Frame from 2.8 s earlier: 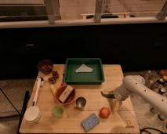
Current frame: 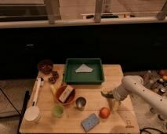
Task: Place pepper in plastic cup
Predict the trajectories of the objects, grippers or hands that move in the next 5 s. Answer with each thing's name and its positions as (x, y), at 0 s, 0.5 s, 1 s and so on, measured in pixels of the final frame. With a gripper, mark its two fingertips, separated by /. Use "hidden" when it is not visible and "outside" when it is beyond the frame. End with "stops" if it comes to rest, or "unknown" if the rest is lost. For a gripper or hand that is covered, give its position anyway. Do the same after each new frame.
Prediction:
green chili pepper: (109, 96) (109, 96) (109, 96) (110, 96) (110, 97) (108, 97) (105, 98) (102, 98) (98, 98) (95, 99) (92, 99)
robot's right gripper: (113, 110)/(108, 94) (113, 110)/(108, 94) (113, 109)/(109, 95) (111, 102)/(109, 98) (111, 98)/(111, 97) (112, 95)/(112, 94) (112, 93)/(112, 92) (110, 92)/(109, 91) (107, 92)/(106, 91) (104, 91)/(103, 90) (100, 91)/(99, 90)

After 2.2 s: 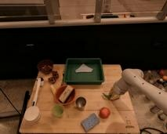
green chili pepper: (110, 97) (107, 98) (104, 98) (100, 98) (97, 99) (94, 99) (90, 99) (87, 100) (84, 100) (80, 100) (77, 101)
robot's right gripper: (111, 97)/(111, 96) (112, 94)/(112, 93) (112, 93)/(112, 92) (109, 92)/(109, 91) (106, 91)/(105, 90) (102, 91)/(101, 90) (98, 91)/(97, 90) (92, 92)/(91, 91) (87, 95)/(87, 94) (83, 97)/(82, 96) (79, 100)/(78, 99)

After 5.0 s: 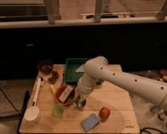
green chili pepper: (77, 101) (76, 102) (76, 104) (75, 106) (74, 108) (74, 110) (73, 111) (72, 113) (72, 115) (71, 117) (70, 119)
robot's right gripper: (79, 100)/(78, 99) (74, 103)/(73, 102) (69, 106)/(68, 106) (63, 109)/(62, 108) (61, 111)/(60, 110) (60, 112)/(59, 111) (59, 112)/(58, 111) (60, 114)/(56, 109) (63, 117)/(54, 106) (63, 116)/(55, 106) (63, 115)/(57, 107)

